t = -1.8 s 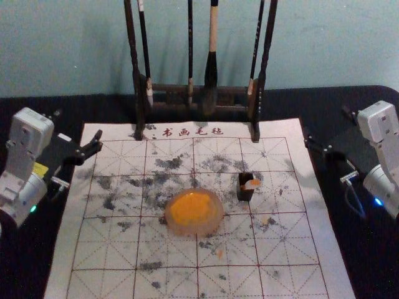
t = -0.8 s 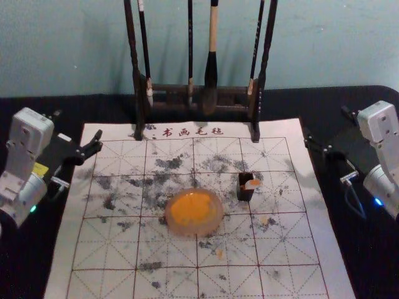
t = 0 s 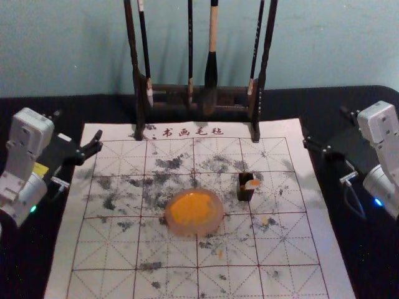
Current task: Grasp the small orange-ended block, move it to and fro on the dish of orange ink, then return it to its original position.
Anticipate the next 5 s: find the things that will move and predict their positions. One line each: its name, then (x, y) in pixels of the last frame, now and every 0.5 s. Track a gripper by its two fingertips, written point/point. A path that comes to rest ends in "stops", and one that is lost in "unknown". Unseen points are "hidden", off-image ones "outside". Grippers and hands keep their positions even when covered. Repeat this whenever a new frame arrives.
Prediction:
orange ink stick: (249, 186) (249, 186) (249, 186) (249, 186) (249, 186) (249, 186) (249, 186) (249, 186) (249, 186) (249, 185) (250, 166)
robot's right gripper: (304, 128)/(340, 107) (288, 147)/(318, 116) (273, 194)/(288, 151) (257, 207)/(265, 164) (248, 197)/(255, 157) (245, 199)/(251, 159) (245, 199)/(251, 159) (245, 191)/(249, 167) (249, 182)/(250, 175) (249, 182)/(250, 176) (251, 160)/(252, 154)

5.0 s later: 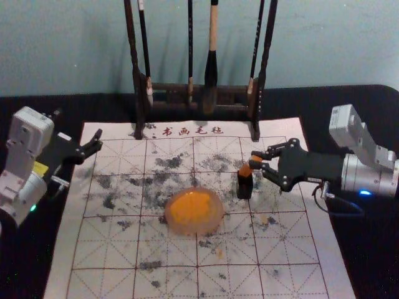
orange ink stick: (250, 166) (243, 153) (215, 156) (204, 168) (198, 182) (195, 188) (195, 187) (198, 186) (205, 190) (205, 197) (201, 204)
robot's right gripper: (251, 160)/(252, 154) (244, 144)/(246, 139) (213, 144)/(213, 138) (193, 166)/(193, 160) (192, 177)/(192, 171) (192, 180)/(191, 174) (190, 180)/(190, 174) (194, 178)/(194, 173) (201, 183)/(201, 177) (202, 189)/(201, 183) (197, 197)/(196, 191)

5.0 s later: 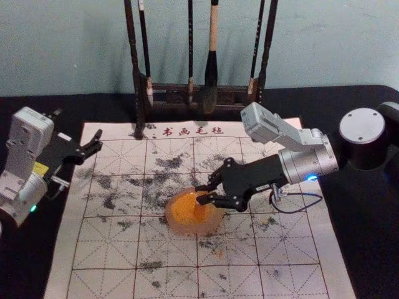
orange ink stick: (201, 204) (190, 205) (181, 200) (184, 193) (190, 189) (194, 188) (194, 188) (196, 185) (201, 185) (205, 188) (206, 191)
robot's right gripper: (197, 197)/(196, 191) (186, 198)/(186, 192) (176, 193)/(176, 187) (180, 185)/(179, 179) (188, 182)/(187, 176) (194, 180)/(194, 174) (194, 179)/(193, 173) (196, 176)/(195, 171) (200, 177)/(199, 172) (204, 181)/(203, 175) (204, 184)/(203, 178)

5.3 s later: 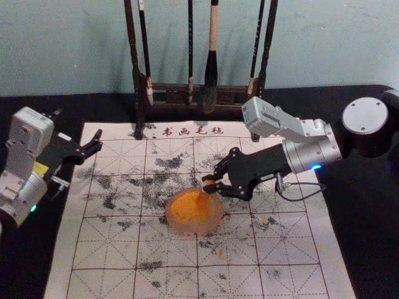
orange ink stick: (205, 193) (199, 200) (192, 205) (186, 201) (184, 195) (188, 191) (194, 189) (199, 189) (203, 194) (205, 198) (200, 201)
robot's right gripper: (204, 187)/(203, 181) (198, 194)/(197, 188) (190, 199)/(189, 193) (183, 195)/(182, 189) (182, 188)/(181, 182) (187, 184)/(186, 178) (192, 182)/(191, 176) (197, 182)/(196, 177) (201, 185)/(200, 179) (203, 193)/(202, 187) (202, 196)/(201, 190)

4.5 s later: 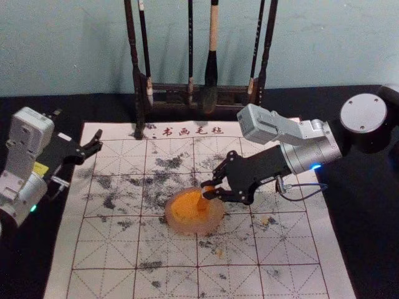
orange ink stick: (205, 199) (200, 202) (194, 204) (187, 203) (185, 197) (189, 192) (194, 190) (196, 187) (205, 164) (239, 161) (254, 168)
robot's right gripper: (203, 193)/(202, 187) (202, 196)/(201, 190) (193, 200)/(192, 194) (185, 197)/(183, 191) (182, 190)/(181, 184) (187, 185)/(186, 179) (192, 184)/(191, 178) (194, 180)/(193, 174) (204, 159)/(204, 153) (238, 157)/(237, 150) (253, 163)/(252, 156)

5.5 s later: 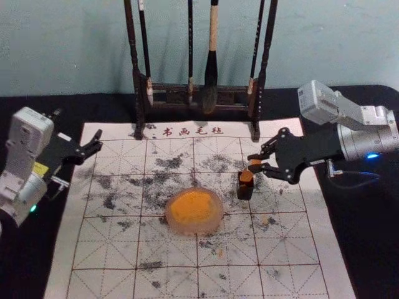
orange ink stick: (251, 171) (251, 171) (251, 172) (250, 181) (249, 186) stops
robot's right gripper: (249, 165)/(249, 159) (248, 165)/(248, 158) (249, 167)/(249, 161) (248, 179)/(247, 173) (247, 182)/(247, 176) (247, 184)/(246, 174) (246, 194)/(244, 165) (238, 159)/(247, 118) (263, 138)/(294, 113) (268, 149)/(302, 132) (270, 150)/(304, 133)

